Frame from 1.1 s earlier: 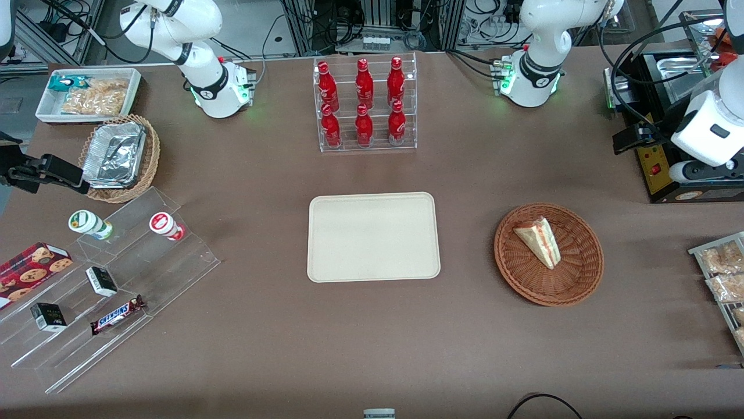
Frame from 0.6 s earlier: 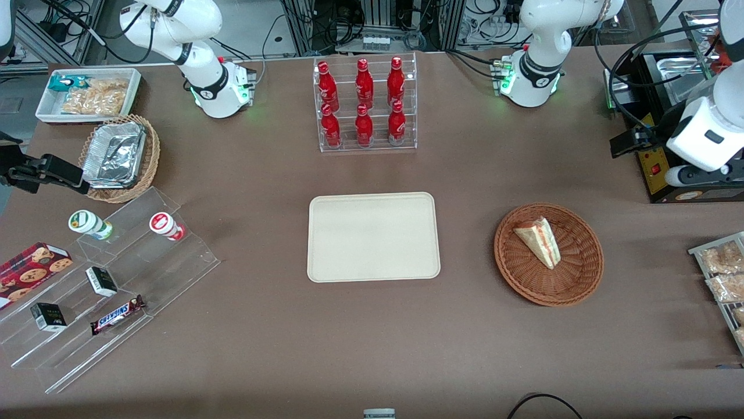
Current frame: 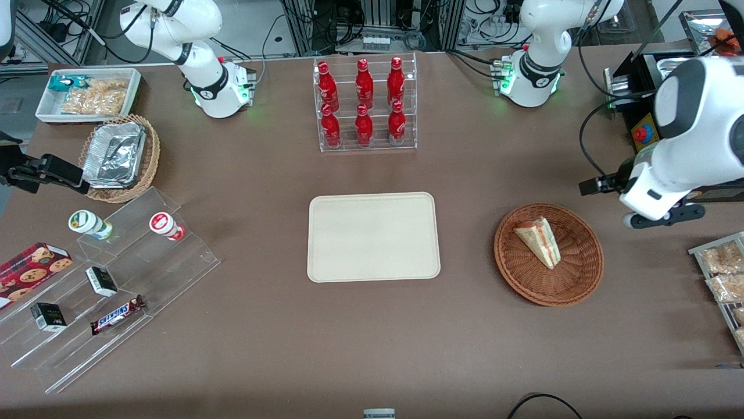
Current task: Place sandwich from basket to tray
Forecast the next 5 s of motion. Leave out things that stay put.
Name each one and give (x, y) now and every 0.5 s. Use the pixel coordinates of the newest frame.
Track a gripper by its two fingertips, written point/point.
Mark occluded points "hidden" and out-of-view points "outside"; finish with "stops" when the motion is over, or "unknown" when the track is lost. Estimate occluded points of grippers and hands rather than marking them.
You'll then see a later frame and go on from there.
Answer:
wrapped triangular sandwich: (538, 241) (538, 241) (538, 241) (538, 241) (538, 241) (538, 241) (543, 248) (518, 256) (447, 237) (409, 243) (386, 244)
gripper: (584, 192)/(624, 184) (556, 216)/(587, 204) (546, 228)/(573, 211) (534, 234)/(560, 217) (530, 236)/(555, 219) (533, 233)/(545, 226) (540, 238)/(544, 235) (517, 239)/(522, 238) (447, 212)/(454, 213) (403, 223)/(410, 222) (381, 223)/(389, 223)

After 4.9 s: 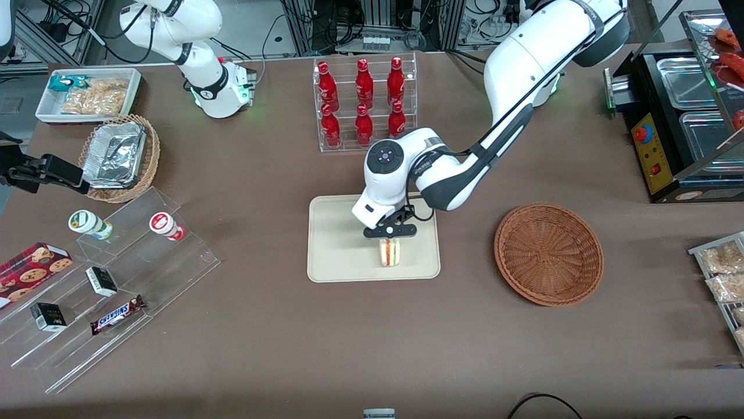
wrapped triangular sandwich: (389, 246) (377, 239) stops
gripper: (385, 225)/(392, 224) (371, 220)/(384, 219) (365, 228)/(394, 225) (384, 249)/(417, 240) (445, 259)/(479, 246) (510, 245)/(548, 235) (577, 227)/(619, 219) (606, 195)/(652, 187) (614, 164)/(661, 154) (629, 157)/(676, 147) (617, 157)/(666, 149)

